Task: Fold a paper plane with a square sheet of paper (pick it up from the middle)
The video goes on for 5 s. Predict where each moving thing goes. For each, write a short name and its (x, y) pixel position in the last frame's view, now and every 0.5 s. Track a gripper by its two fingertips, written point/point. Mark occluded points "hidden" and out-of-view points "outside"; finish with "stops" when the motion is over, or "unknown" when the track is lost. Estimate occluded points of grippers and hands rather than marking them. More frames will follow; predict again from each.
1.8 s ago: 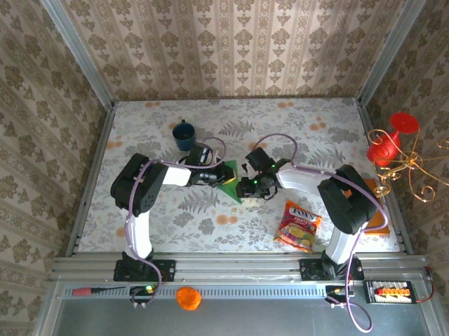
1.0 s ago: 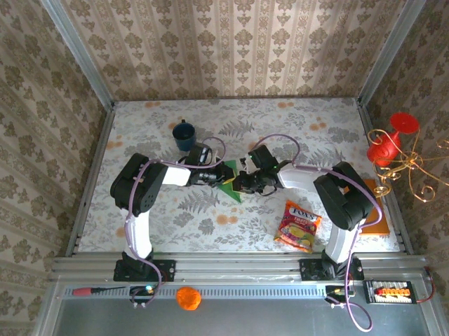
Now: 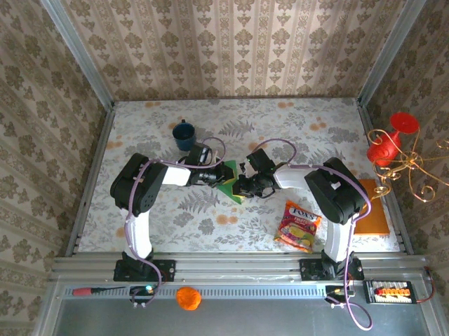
robot's left gripper: (234, 178)/(235, 177) (234, 179)/(235, 178) (233, 179)/(234, 179) (233, 179)/(235, 179) (234, 179)/(235, 179) (234, 179)/(235, 179) (231, 177)/(233, 176) (234, 184)/(235, 184) (236, 187)/(236, 187) (231, 182)/(231, 182) (218, 174)/(219, 173)
robot's right gripper: (234, 193)/(235, 194) (233, 194)/(235, 195) (235, 198)/(237, 199) (239, 205)/(241, 206) (241, 192)/(242, 193) (235, 194)/(236, 194) (238, 194)/(238, 194) (239, 196)/(239, 196) (240, 197)/(240, 197) stops

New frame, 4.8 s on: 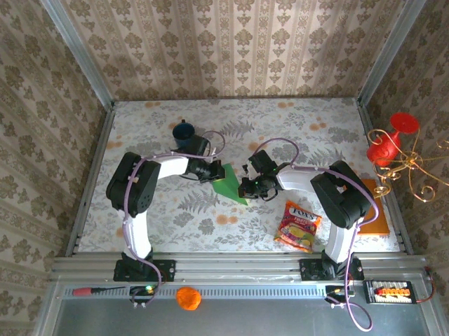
green paper sheet: (228, 183) (229, 184) (229, 185) (230, 185) (230, 186) (231, 186) (231, 186) (230, 175) (226, 155) (226, 147) (227, 143)
robot's left gripper: (224, 177)/(224, 177) (211, 170)/(212, 170) (197, 160)/(198, 160) (190, 171)/(197, 168) (190, 177)/(205, 171) (198, 177)/(216, 171) (200, 178)/(218, 172) (202, 168)/(219, 162) (220, 156)/(232, 151) (227, 149)/(234, 145) (232, 149)/(236, 147)
robot's right gripper: (243, 196)/(243, 196) (243, 197)/(243, 197) (243, 197)/(244, 197) (237, 186)/(244, 187) (240, 179)/(247, 180) (240, 179)/(244, 179) (240, 178)/(241, 178) (237, 166)/(238, 166) (233, 145)/(233, 145) (237, 135)/(237, 135) (238, 133)/(238, 133)

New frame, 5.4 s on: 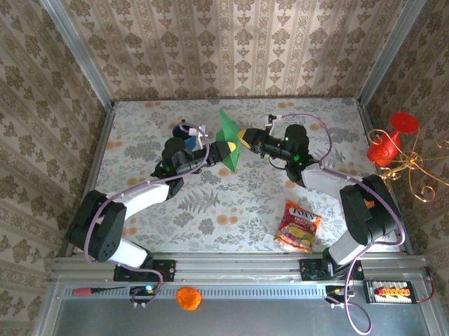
green paper sheet: (229, 140) (228, 140) (230, 140) (223, 142) (213, 149) (214, 159) (215, 169) stops
robot's left gripper: (232, 148)/(235, 146) (231, 145)/(233, 143) (231, 145)/(232, 144) (224, 150)/(225, 149) (210, 153)/(213, 154) (203, 166)/(205, 168) (210, 172)/(212, 175) (216, 176)/(221, 180) (230, 171)/(242, 175) (204, 179)/(219, 178) (205, 178)/(219, 175)
robot's right gripper: (239, 133)/(239, 133) (239, 132)/(239, 133) (238, 132)/(239, 134) (249, 138)/(252, 142) (272, 142)/(277, 145) (280, 144)/(286, 147) (282, 146)/(287, 150) (281, 146)/(286, 150) (279, 145)/(288, 151) (276, 146)/(289, 155) (273, 147)/(288, 157)

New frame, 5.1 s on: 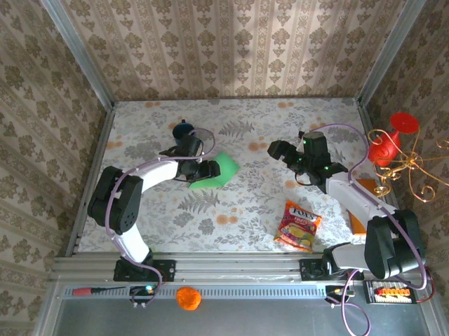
green paper sheet: (217, 172) (215, 171) (214, 170) (213, 169) (213, 169) (219, 170) (226, 171) (229, 171) stops
robot's left gripper: (204, 177)/(217, 173) (201, 171)/(211, 164) (199, 169)/(210, 163) (187, 167)/(201, 161) (187, 173)/(202, 167) (193, 175)/(208, 170) (214, 190)/(229, 188) (215, 181)/(226, 181) (214, 181)/(220, 180) stops
robot's right gripper: (271, 148)/(287, 158) (259, 159)/(275, 167) (237, 164)/(253, 170) (232, 167)/(248, 173) (232, 167)/(247, 172) (233, 166)/(248, 172) (242, 164)/(257, 172) (245, 165)/(260, 173) (245, 165)/(259, 173) (234, 169)/(244, 174) (220, 163)/(224, 164)

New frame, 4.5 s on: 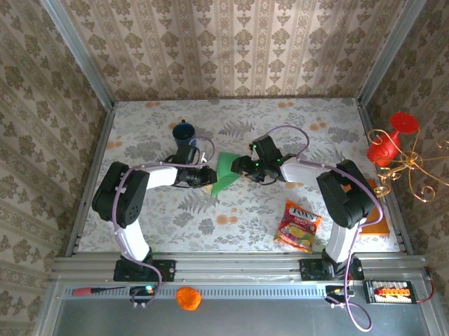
green paper sheet: (227, 172) (229, 174) (231, 176) (235, 180) stops
robot's left gripper: (214, 181)/(217, 180) (214, 181)/(217, 180) (213, 183)/(219, 181) (225, 182)/(228, 181) (230, 187)/(231, 187) (228, 187)/(230, 186) (228, 187)/(229, 186) (228, 187)/(230, 186) (228, 187)/(229, 186) (228, 187)/(229, 186) (227, 183)/(231, 181)
robot's right gripper: (233, 169)/(243, 174) (220, 163)/(223, 164) (225, 167)/(229, 168) (234, 174)/(238, 175) (234, 173)/(238, 175) (242, 163)/(250, 167) (249, 185)/(254, 190) (244, 188)/(248, 192) (242, 184)/(244, 188) (241, 185)/(243, 188) (245, 188)/(245, 188)

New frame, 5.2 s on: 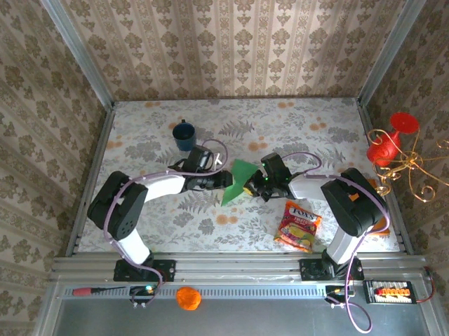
robot's left gripper: (228, 182)/(233, 182) (226, 186)/(237, 191) (229, 188)/(239, 196) (228, 183)/(237, 192) (232, 191)/(238, 199) (235, 189)/(239, 195) (235, 189)/(237, 192) (233, 190)/(235, 193) (230, 188)/(233, 189) (233, 189)/(234, 190) (234, 189)/(236, 189)
robot's right gripper: (246, 187)/(246, 187) (245, 184)/(245, 184) (245, 184)/(245, 184) (247, 185)/(247, 185) (247, 183)/(247, 183) (246, 184)/(246, 184) (246, 180)/(249, 185) (255, 167)/(262, 177) (256, 170)/(267, 180) (246, 174)/(259, 180) (241, 178)/(254, 181)

